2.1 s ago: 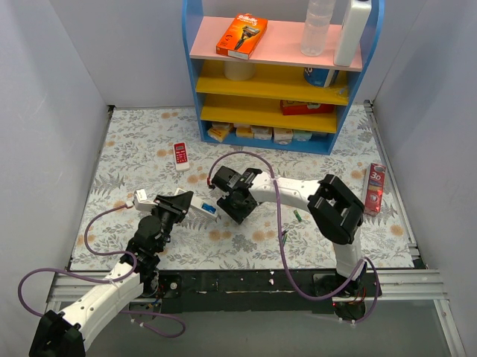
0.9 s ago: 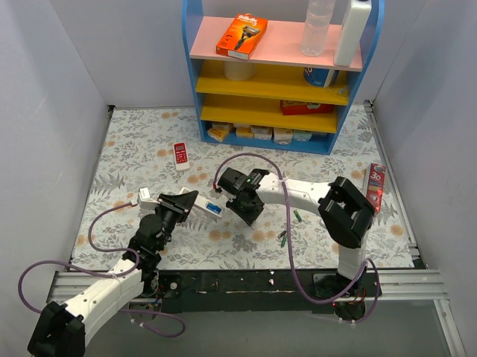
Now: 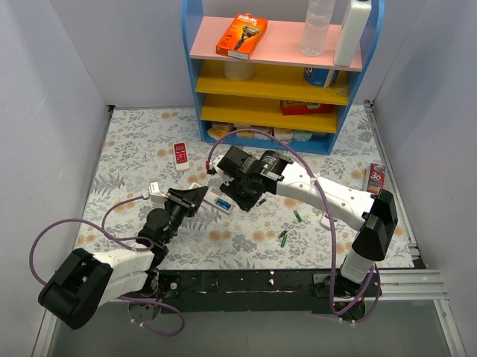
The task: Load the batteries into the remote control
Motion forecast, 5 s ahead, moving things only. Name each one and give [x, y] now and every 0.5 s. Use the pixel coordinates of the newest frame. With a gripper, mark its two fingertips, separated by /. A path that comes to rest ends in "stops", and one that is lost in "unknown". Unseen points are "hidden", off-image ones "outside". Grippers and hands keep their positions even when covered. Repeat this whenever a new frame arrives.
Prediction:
white remote control: [212, 198] [214, 198] [215, 199] [215, 201] [213, 206] [213, 207] [213, 204] [213, 204] [213, 204] [213, 203] [214, 208]
robot's left gripper: [206, 188]/[206, 186] [209, 188]/[210, 185] [209, 188]/[209, 185] [208, 187]/[208, 185] [207, 198]/[208, 195] [208, 196]/[208, 194] [208, 191]/[208, 189] [208, 191]/[209, 189] [209, 191]/[209, 189] [209, 191]/[209, 188] [209, 201]/[210, 198]
robot's right gripper: [242, 207]/[246, 202] [232, 206]/[236, 202] [229, 201]/[232, 197] [230, 205]/[233, 200] [230, 202]/[233, 197] [228, 209]/[231, 204] [228, 214]/[231, 209] [227, 215]/[230, 210] [227, 216]/[230, 211] [227, 214]/[230, 209] [240, 210]/[244, 206]

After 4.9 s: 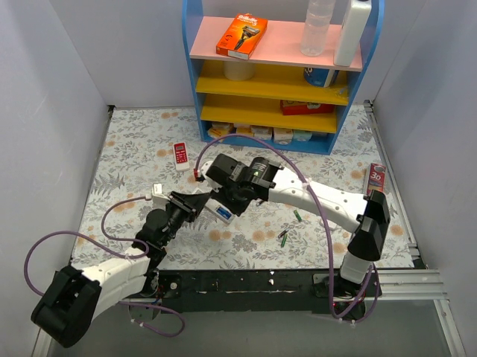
white remote control: [214, 206] [215, 214] [215, 219] [213, 220] [211, 221] [211, 224] [212, 225] [214, 225] [213, 224] [214, 224] [221, 230]
robot's left gripper: [208, 195]/[209, 193] [212, 211]/[213, 207] [211, 212]/[216, 201] [203, 216]/[213, 198] [202, 221]/[212, 204] [202, 229]/[208, 220] [204, 231]/[207, 226] [206, 234]/[212, 224] [185, 211]/[199, 195] [193, 213]/[207, 202] [199, 223]/[213, 211]
robot's right gripper: [233, 211]/[237, 206] [253, 216]/[256, 211] [251, 213]/[255, 209] [250, 215]/[254, 211] [251, 218]/[255, 214] [250, 218]/[254, 214] [251, 222]/[254, 218] [246, 226]/[249, 221] [245, 224]/[248, 220] [248, 226]/[251, 222] [248, 229]/[251, 224]

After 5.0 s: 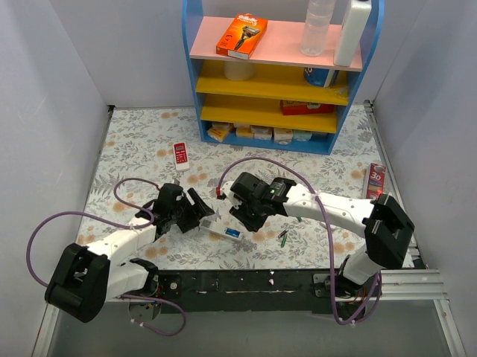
robot's left gripper: [199, 222]/[213, 211] [168, 201]/[181, 183] [125, 196]/[141, 181] stops
robot's right gripper: [248, 229]/[251, 224] [243, 228]/[245, 223] [236, 229]/[237, 224] [236, 234]/[237, 229] stops

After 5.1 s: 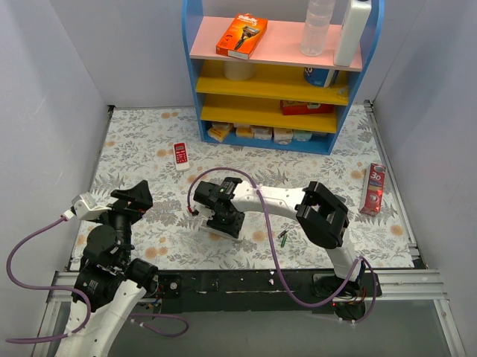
white remote control: [221, 230] [221, 230] [221, 230] [221, 230] [223, 230] [228, 231] [234, 233] stops
robot's left gripper: [124, 195]/[144, 179] [127, 194]/[147, 179] [164, 199]/[186, 187] [192, 218]/[212, 206] [199, 220]/[217, 208] [206, 228]/[224, 216] [211, 236]/[229, 224] [212, 238]/[227, 227] stops
robot's right gripper: [236, 237]/[238, 230] [231, 235]/[236, 223] [253, 220]/[272, 207] [260, 224]/[281, 219] [261, 223]/[282, 219] [263, 226]/[282, 222] [259, 228]/[274, 225] [252, 225]/[266, 221] [248, 226]/[262, 222] [249, 228]/[262, 224] [246, 229]/[259, 224]

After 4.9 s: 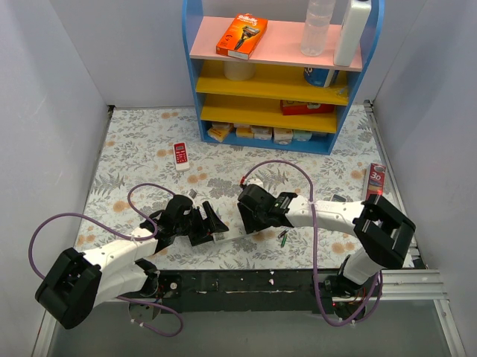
robot's right gripper: [246, 228]/[259, 224] [246, 229]/[257, 225] [245, 230]/[256, 226] [247, 231]/[260, 226] [250, 230]/[262, 226] [255, 227]/[263, 225] [260, 230]/[265, 229] [262, 231]/[264, 231] [261, 231]/[264, 230] [261, 231]/[270, 230] [260, 218]/[278, 214]

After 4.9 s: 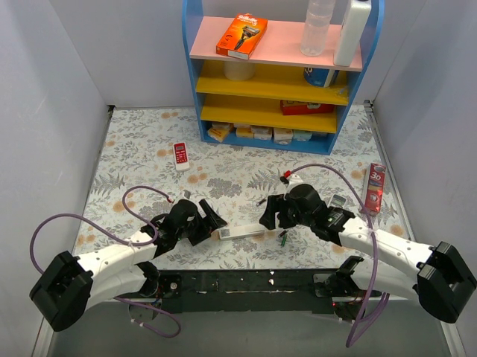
robot's left gripper: [209, 234]/[225, 222] [206, 234]/[224, 220] [202, 226]/[221, 213] [187, 203]/[209, 192] [206, 227]/[226, 222] [215, 232]/[230, 228] [219, 232]/[228, 229] stops
robot's right gripper: [260, 220]/[277, 216] [262, 217]/[280, 211] [266, 218]/[284, 211] [269, 215]/[285, 205] [262, 228]/[269, 222] [256, 229]/[265, 227] [249, 232]/[264, 230] [249, 228]/[265, 226] [247, 228]/[263, 226] [250, 227]/[264, 226] [252, 229]/[266, 226]

